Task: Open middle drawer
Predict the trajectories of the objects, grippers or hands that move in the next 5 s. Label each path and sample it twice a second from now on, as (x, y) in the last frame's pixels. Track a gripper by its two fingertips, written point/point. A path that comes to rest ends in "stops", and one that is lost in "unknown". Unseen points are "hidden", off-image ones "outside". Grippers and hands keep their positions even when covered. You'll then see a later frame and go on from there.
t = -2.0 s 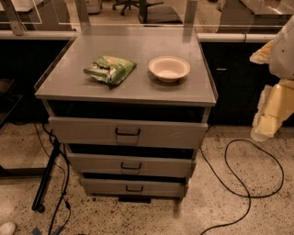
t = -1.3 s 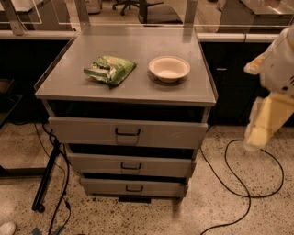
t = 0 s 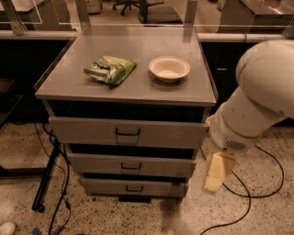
robot gripper: (209, 191)/(208, 120) (192, 200)/(192, 134) (178, 207)/(179, 146) (166, 215)/(167, 157) (158, 219)/(160, 164) (151, 222)/(156, 169) (146, 221)/(152, 171) (140, 215)/(145, 167) (139, 213)/(143, 165) (132, 210)/(136, 165) (130, 209)/(134, 164)

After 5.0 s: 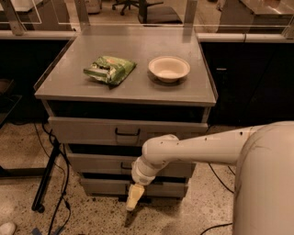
grey drawer with black handle: (131, 162) (131, 162) (131, 162) (131, 162) (131, 162) (131, 163) (131, 165) (131, 166) (131, 169) stops
robot gripper: (130, 209)/(134, 164) (124, 208)/(130, 164) (119, 205)/(127, 163) (118, 204)/(125, 163) (117, 204)/(125, 163) (118, 207)/(125, 167) (119, 210)/(126, 170) (120, 212)/(127, 172) (124, 218)/(130, 178) (124, 219)/(131, 178) (125, 224)/(131, 180)

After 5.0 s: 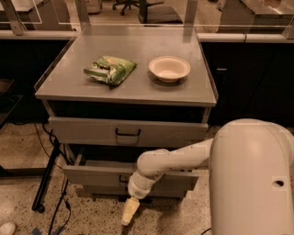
grey drawer with black handle: (131, 170) (130, 175) (130, 176) (130, 178) (130, 179) (130, 180) (130, 182) (129, 183) (129, 187) stops
robot gripper: (125, 224)/(131, 180) (125, 231)/(131, 188) (125, 233)/(131, 191) (126, 233)/(131, 193) (126, 233)/(131, 196) (127, 233)/(132, 198) (127, 233)/(132, 200) (127, 233)/(132, 202) (128, 233)/(131, 210) (128, 233)/(131, 211) (128, 233)/(130, 214)

